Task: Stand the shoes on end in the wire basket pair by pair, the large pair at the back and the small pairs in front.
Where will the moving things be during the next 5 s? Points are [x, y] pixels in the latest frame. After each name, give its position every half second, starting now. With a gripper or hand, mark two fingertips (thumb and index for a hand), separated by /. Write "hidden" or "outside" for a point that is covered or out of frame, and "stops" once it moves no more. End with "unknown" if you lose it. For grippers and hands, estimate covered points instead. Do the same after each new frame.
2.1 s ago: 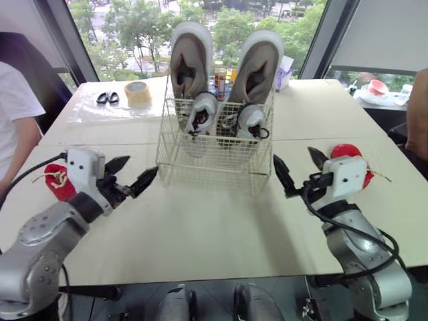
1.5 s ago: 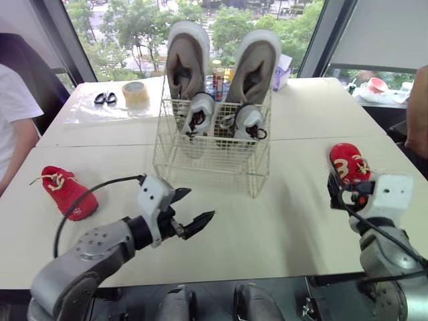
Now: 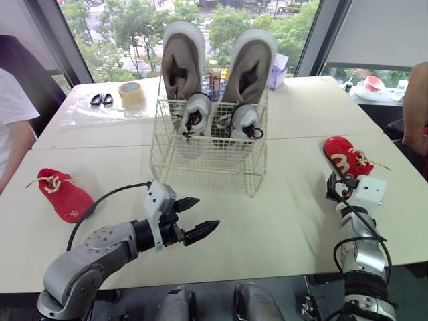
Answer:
red shoe with yellow laces: [347, 159] [342, 157] [341, 157] [342, 158] [342, 156] [364, 129] [297, 97] [240, 107] [214, 131] [209, 131] [206, 100]
left gripper: [220, 221]/[200, 199] [223, 219]/[202, 197] [222, 223]/[203, 201] [217, 227]/[198, 204] [214, 225]/[195, 204] [204, 214]/[186, 197] [159, 148]/[147, 142] [145, 120]/[136, 120] [172, 120]/[160, 123] [175, 120]/[166, 123] [166, 97]/[161, 108]
right gripper: [333, 172]/[358, 178] [336, 179]/[349, 181] [332, 170]/[366, 176] [338, 161]/[371, 165] [337, 159]/[362, 156] [354, 137]/[377, 132] [295, 112]/[315, 104] [244, 122]/[258, 104] [220, 148]/[232, 121] [222, 149]/[235, 123] [250, 121]/[256, 104]

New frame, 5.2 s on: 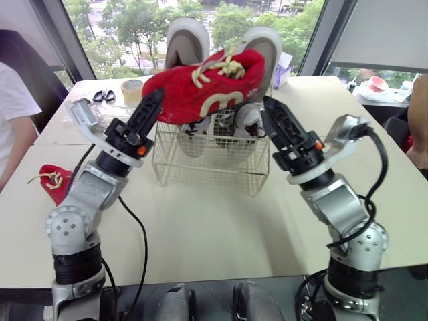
red shoe with yellow laces: [205, 88] [214, 96] [218, 97] [253, 95] [270, 111] [259, 138] [251, 154] stops
left gripper: [162, 88]/[159, 102] [174, 96]/[170, 109] [184, 104]/[178, 114] [184, 133]/[171, 136] [186, 155]/[166, 153] [190, 164]/[167, 159] [171, 167]/[149, 160] [114, 161]/[101, 155] [58, 155]/[53, 150] [52, 174]/[46, 166] [56, 180]/[48, 171]
right gripper: [261, 110]/[265, 96] [257, 79]/[258, 87] [254, 71]/[255, 85] [281, 72]/[284, 74] [287, 93]/[293, 82] [266, 130]/[274, 108] [248, 150]/[257, 120] [233, 142]/[243, 112] [218, 135]/[229, 104] [229, 163]/[232, 130] [235, 177]/[235, 142]

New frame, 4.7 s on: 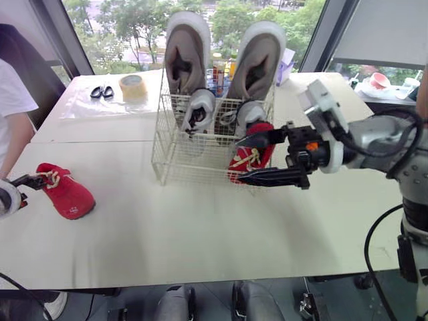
red shoe with yellow laces: [66, 192] [65, 185] [63, 178] [67, 178] [77, 189] [78, 196] [116, 135] [157, 104] [182, 122] [188, 139] [191, 147]
left gripper: [55, 184]/[47, 175] [57, 178]/[49, 168] [59, 172]/[50, 162] [63, 171]/[54, 161] [68, 178]/[59, 169] [75, 183]/[64, 175] [114, 124]/[101, 114] [152, 96]/[138, 89] [174, 118]/[161, 114] [183, 138]/[170, 125] [171, 156]/[149, 145]
right gripper: [236, 178]/[235, 143] [235, 176]/[234, 142] [233, 174]/[234, 141] [233, 173]/[234, 140] [232, 173]/[235, 140] [231, 173]/[235, 140] [231, 173]/[236, 141] [232, 171]/[237, 141] [231, 168]/[239, 139] [231, 167]/[239, 138] [235, 170]/[241, 141]
hand on the right: outside outside outside outside outside outside outside outside outside [409, 134]/[393, 131] [404, 135]/[384, 132]

